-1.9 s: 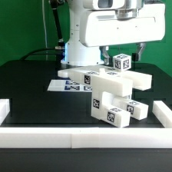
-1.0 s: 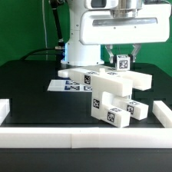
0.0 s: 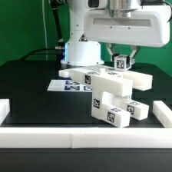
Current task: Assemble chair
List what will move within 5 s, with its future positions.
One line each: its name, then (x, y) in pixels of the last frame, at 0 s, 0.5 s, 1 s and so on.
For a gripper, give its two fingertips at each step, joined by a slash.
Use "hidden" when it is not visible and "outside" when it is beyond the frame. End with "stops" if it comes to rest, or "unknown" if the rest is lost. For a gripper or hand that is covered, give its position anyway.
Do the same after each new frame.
gripper: (117, 62)/(128, 63) (119, 62)/(128, 64) (116, 61)/(132, 65) (112, 61)/(137, 64) (111, 63)/(139, 63) (111, 64)/(138, 62) (113, 64)/(134, 62) (118, 64)/(129, 63) (118, 63)/(130, 63) (118, 63)/(130, 64) (119, 62)/(130, 64)

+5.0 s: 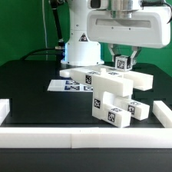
gripper: (119, 62)/(130, 64) (121, 62)/(129, 65) (115, 61)/(136, 65) (112, 62)/(139, 63) (112, 63)/(139, 62) (113, 64)/(137, 62) (119, 63)/(131, 63) (119, 63)/(131, 63) (121, 62)/(130, 64) (122, 62)/(130, 64) (119, 61)/(138, 65)

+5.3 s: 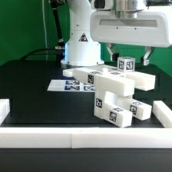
gripper: (118, 61)/(142, 64) (115, 63)/(143, 63) (115, 64)/(141, 62) (115, 65)/(139, 61) (121, 64)/(133, 63) (121, 63)/(133, 63) (122, 63)/(133, 64) (123, 63)/(134, 65) (118, 62)/(141, 65) (117, 64)/(144, 64) (117, 65)/(143, 63)

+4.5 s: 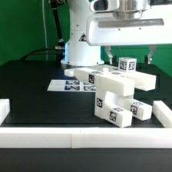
gripper: (117, 64)/(144, 64) (117, 65)/(143, 63) (116, 66)/(140, 62) (122, 65)/(135, 63) (122, 64)/(134, 64) (121, 64)/(133, 65) (123, 63)/(132, 65) (118, 63)/(141, 65) (117, 64)/(145, 64) (117, 65)/(143, 63) (117, 67)/(140, 63)

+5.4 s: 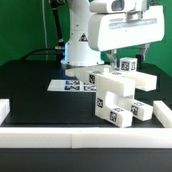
gripper: (118, 67)/(138, 62) (123, 66)/(133, 64) (122, 65)/(134, 64) (122, 65)/(134, 65) (122, 65)/(136, 66) (117, 65)/(143, 67) (117, 66)/(145, 65) (117, 67)/(142, 65) (121, 67)/(138, 65) (123, 67)/(135, 66) (123, 66)/(135, 67)

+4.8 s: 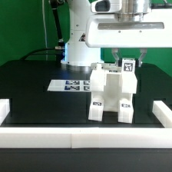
white cube nut with tags: (128, 66) (128, 66) (128, 66) (128, 66) (128, 66) (128, 66) (127, 64) (130, 64) (132, 64) (130, 65) (129, 65)
white chair assembly: (112, 89) (112, 89) (112, 88) (112, 88) (112, 88) (112, 88) (111, 87) (112, 86) (113, 85) (111, 85) (110, 85)
gripper: (123, 66)/(135, 67) (118, 66)/(140, 67) (117, 59)/(145, 59) (121, 53)/(148, 53) (126, 53)/(152, 54) (138, 59)/(163, 62) (136, 68)/(162, 71) (128, 72)/(153, 75) (124, 72)/(149, 75) (115, 70)/(141, 73) (117, 66)/(143, 69)

